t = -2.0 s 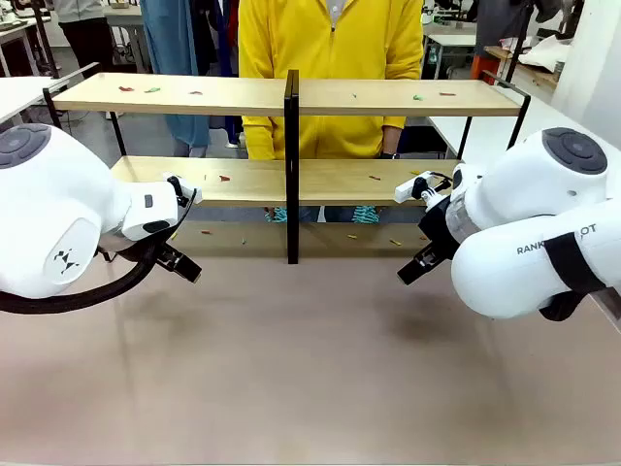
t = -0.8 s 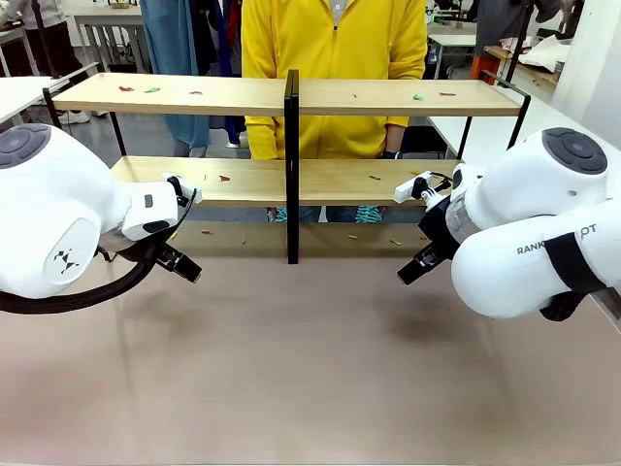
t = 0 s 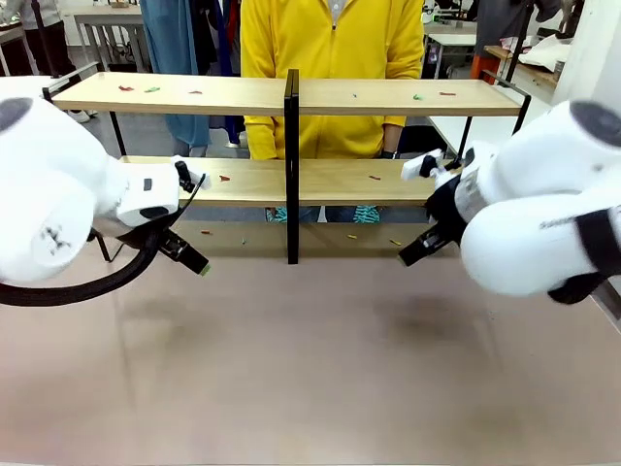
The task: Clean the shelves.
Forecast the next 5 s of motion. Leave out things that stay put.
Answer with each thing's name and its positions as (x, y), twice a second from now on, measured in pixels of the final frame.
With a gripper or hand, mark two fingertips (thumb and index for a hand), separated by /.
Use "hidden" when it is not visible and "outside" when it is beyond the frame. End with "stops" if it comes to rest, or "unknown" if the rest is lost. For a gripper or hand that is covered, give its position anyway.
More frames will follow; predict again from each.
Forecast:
turquoise microfiber duster: (368, 209) (365, 207) (364, 203) (340, 150) (325, 65) (349, 12) hidden (367, 0) (372, 0) (390, 3) (395, 8)
hand on the right: (375, 194)/(378, 209) (372, 190)/(376, 205) (370, 184)/(372, 198) (349, 126)/(347, 139) (336, 53)/(330, 62) (350, 9)/(344, 10) (369, 0)/(361, 0) (372, 0)/(366, 0) (370, 3)/(371, 0) (362, 13)/(372, 4) (359, 16)/(370, 9)
robot's left gripper: (201, 271)/(170, 247) (137, 160)/(106, 125) (50, 74)/outside (105, 123)/(49, 110) (106, 115)/(50, 105) (110, 76)/(50, 73) (123, 87)/(64, 83) (125, 91)/(67, 86) (129, 96)/(72, 91) stops
robot's right gripper: (435, 239)/(401, 259) (496, 168)/(451, 189) (506, 130)/(447, 159) (504, 123)/(442, 155) (500, 126)/(440, 156) (502, 127)/(441, 155) (491, 111)/(430, 134) (497, 49)/(427, 72) (500, 44)/(428, 68) (509, 42)/(436, 63) (510, 42)/(437, 63)

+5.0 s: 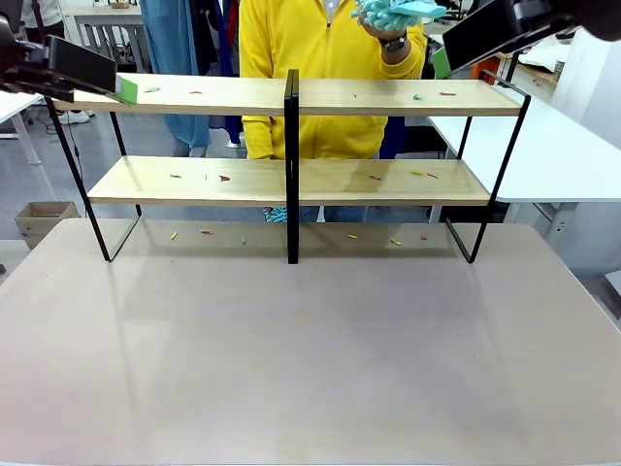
turquoise microfiber duster: (395, 8) (394, 9) (396, 11) (397, 14) (398, 16) (402, 18) (404, 19) (406, 18) (407, 14) (409, 13) hidden
turquoise microfiber duster: (277, 212) (277, 212) (277, 212) (277, 212) (277, 212) (277, 212) (277, 212) (280, 212) (288, 212) (296, 213) hidden
hand on the left: (273, 204)/(268, 212) (273, 204)/(268, 212) (273, 204)/(268, 212) (273, 204)/(268, 212) (273, 204)/(269, 212) (274, 204)/(269, 212) (274, 204)/(270, 212) (277, 205)/(273, 213) (283, 206)/(278, 215) (287, 209)/(281, 218) (281, 215)/(274, 224)
hand on the right: (359, 16)/(370, 9) (358, 17)/(369, 10) (360, 19)/(370, 11) (361, 19)/(372, 13) (361, 21)/(372, 15) (363, 22)/(374, 17) (365, 23)/(377, 18) (367, 24)/(378, 20) (372, 76)/(380, 79) (377, 167)/(382, 179) (371, 196)/(376, 208)
robot's right gripper: (510, 42)/(437, 63) (509, 43)/(438, 59) (574, 47)/outside (534, 58)/outside (440, 58)/(428, 3) (419, 48)/outside (413, 39)/(408, 12) (413, 37)/(408, 15) (413, 32)/(412, 24) (464, 23)/(462, 15) outside

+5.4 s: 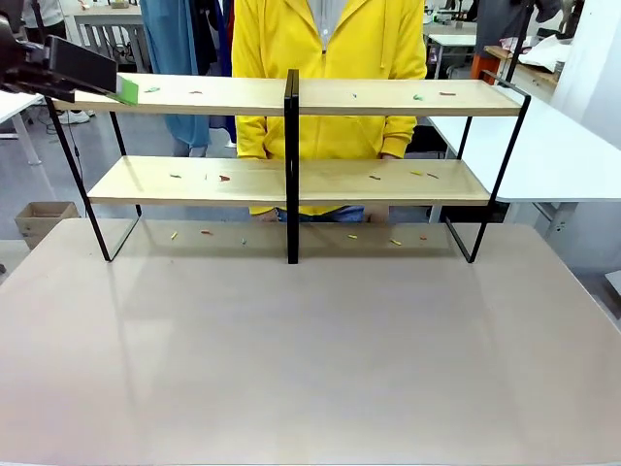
turquoise microfiber duster: hidden hidden hidden hidden (597, 118) (519, 233) (513, 241) (538, 255) (604, 270) (544, 236) (474, 211)
turquoise microfiber duster: hidden (316, 214) (341, 183) (336, 177) (272, 115) (258, 122) (246, 131) (220, 135) (175, 133) (150, 161) (159, 172)
red triangular scrap: (224, 179) (224, 179) (224, 179) (224, 179) (224, 179) (224, 179) (221, 179) (202, 177) (164, 178) (150, 230) (144, 268)
hand on the left: (276, 219)/(269, 229) (288, 214)/(282, 223) (310, 164)/(300, 170) (321, 137)/(315, 150) (255, 69)/(248, 78) (252, 73)/(243, 80) (254, 83)/(244, 90) (235, 85)/(225, 92) (177, 80)/(165, 86) (159, 109)/(147, 112) (176, 129)/(163, 132)
hand on the right: (367, 219)/(372, 230) (348, 217)/(354, 226) (348, 174)/(349, 187) (350, 168)/(351, 181) (364, 178)/(367, 191) (365, 177)/(368, 189) (362, 175)/(365, 188) (360, 175)/(363, 188) stops
robot's right gripper: outside outside outside outside outside (605, 290)/(602, 293) (609, 298)/(606, 301) (589, 286)/(584, 288) outside outside (492, 255)/(487, 256)

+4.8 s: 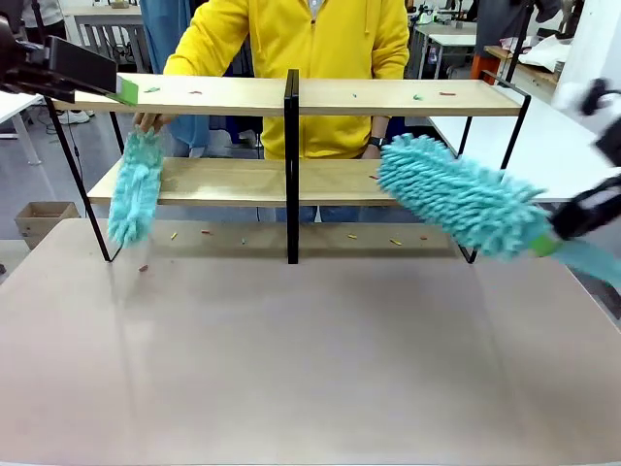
turquoise microfiber duster: (490, 210) (450, 213) (413, 206) (394, 181) (392, 187) (447, 188) (486, 181) (491, 183) (539, 187) (568, 190) hidden
turquoise microfiber duster: (137, 181) (191, 158) (245, 154) (274, 199) (273, 203) hidden hidden hidden hidden (366, 96) (347, 70)
dark red scrap: (375, 178) hidden hidden hidden hidden hidden (496, 250) stops
yellow scrap: hidden hidden (416, 173) hidden (416, 173) hidden (500, 248) stops
thin pinkish scrap: hidden hidden (432, 176) hidden hidden hidden (499, 252) stops
hand on the left: (156, 130)/(144, 132) (205, 128)/(192, 133) (252, 135)/(239, 142) (275, 171)/(267, 180) (272, 195)/(266, 203) (266, 213)/(260, 221) (266, 213)/(259, 222) (283, 171)/(276, 181) (305, 111)/(295, 120) (326, 63)/(313, 71) (342, 33)/(330, 41)
hand on the right: (356, 174)/(359, 186) (354, 175)/(357, 188) (360, 175)/(363, 188) (380, 176)/(384, 189) (376, 194)/(380, 206) (371, 214)/(375, 223) (375, 212)/(378, 222) (383, 200)/(385, 210) (393, 187)/(396, 199) stops
robot's right gripper: (541, 248)/(536, 249) (450, 244)/(445, 245) (444, 229)/(439, 230) (412, 212)/(407, 213) (412, 214)/(407, 214) (479, 214)/(472, 214) (499, 207)/(491, 207) (456, 201)/(450, 200) (553, 260)/(552, 260) outside outside

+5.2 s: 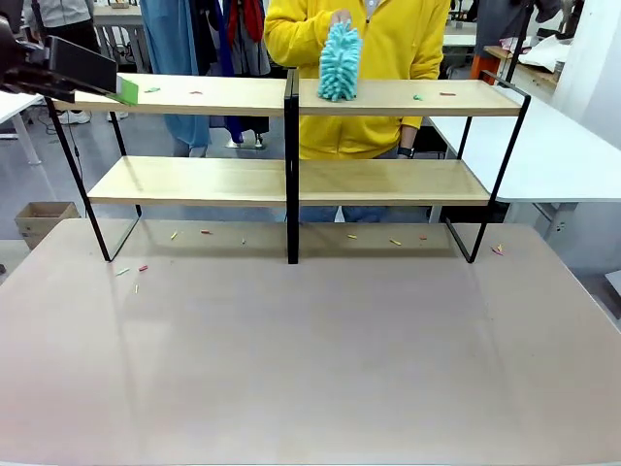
turquoise microfiber duster: hidden hidden hidden hidden (495, 134) (495, 136) (414, 134) (361, 95) (346, 91) (297, 69) (245, 57)
turquoise microfiber duster: (340, 59) (385, 63) (430, 68) (469, 69) (485, 63) (495, 28) (400, 139) (299, 205) hidden hidden (299, 204)
light blue scrap: (354, 95) hidden hidden hidden hidden (540, 268) stops
green triangular scrap: (417, 97) hidden hidden hidden hidden (561, 282) stops
thin red scrap: (447, 94) hidden hidden hidden hidden (484, 240) stops
hand on the left: (348, 21)/(337, 29) (382, 27)/(372, 39) (416, 33)/(408, 49) (445, 38)/(438, 57) (453, 40)/(447, 55) (456, 26)/(450, 40) (370, 119)/(362, 129) (293, 186)/(286, 195) (282, 208)/(278, 216) (284, 203)/(277, 213) (287, 183)/(280, 192)
hand on the right: (394, 184)/(397, 197) (400, 185)/(402, 198) (405, 186)/(408, 198) (410, 186)/(413, 199) (410, 186)/(413, 199) (410, 186)/(413, 199) (412, 189)/(415, 201) (396, 199)/(396, 211) (377, 211)/(381, 221) (381, 210)/(384, 221) (387, 202)/(386, 214)
robot's right gripper: outside outside outside outside (593, 196)/(595, 202) (583, 208)/(585, 214) (528, 205)/(528, 211) (403, 117)/(398, 120) (399, 120)/(394, 123) (336, 78)/(331, 79) (284, 79)/(279, 80)

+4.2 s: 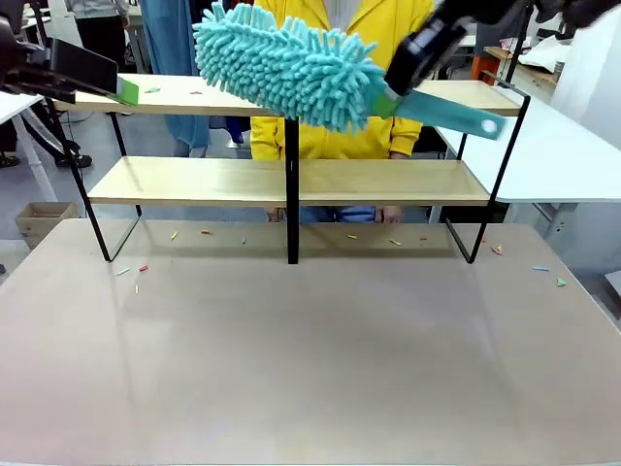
turquoise microfiber duster: (328, 77) (276, 65) (244, 61) (230, 68) (207, 74) (193, 68) (186, 49) hidden hidden hidden hidden
turquoise microfiber duster: hidden hidden (310, 193) (343, 190) (396, 207) (427, 191) (374, 181) (296, 198) (272, 185) (261, 165) (256, 179)
wide red scrap: hidden hidden hidden hidden hidden (111, 185) (136, 314) stops
green scrap: (152, 90) (152, 90) (152, 90) (152, 90) (152, 90) hidden (132, 285) stops
thin red scrap: (196, 93) (196, 93) (196, 93) (193, 93) (188, 92) hidden (216, 272) stops
yellow scrap: (352, 237) (352, 237) (352, 237) (352, 237) hidden hidden (462, 234) stops
yellow scrap: (396, 242) (396, 242) (396, 242) (396, 242) (396, 242) hidden (486, 249) stops
small orange scrap: (423, 238) (423, 238) (423, 238) (423, 238) (423, 238) hidden (485, 237) stops
hand on the left: (281, 216)/(275, 225) (285, 195)/(278, 205) (300, 163)/(292, 172) (339, 146)/(330, 154) (389, 160)/(382, 168) (400, 149)/(394, 158) (349, 152)/(343, 161) (289, 177)/(283, 186) (264, 158)/(258, 167) (248, 128)/(242, 137) (253, 134)/(245, 141)
hand on the right: (377, 215)/(383, 225) (383, 207)/(385, 218) (396, 195)/(397, 207) (412, 183)/(415, 196) (416, 180)/(419, 192) (414, 180)/(417, 193) (406, 189)/(408, 201) (387, 205)/(388, 217) (381, 202)/(382, 214) (378, 194)/(380, 207) (383, 189)/(386, 202)
robot's right gripper: (381, 108)/(378, 109) (308, 76)/(302, 76) (283, 80)/(278, 81) (262, 85)/(257, 86) (236, 89)/(231, 89) (250, 96)/(247, 97) (270, 62)/(268, 62) outside outside outside outside

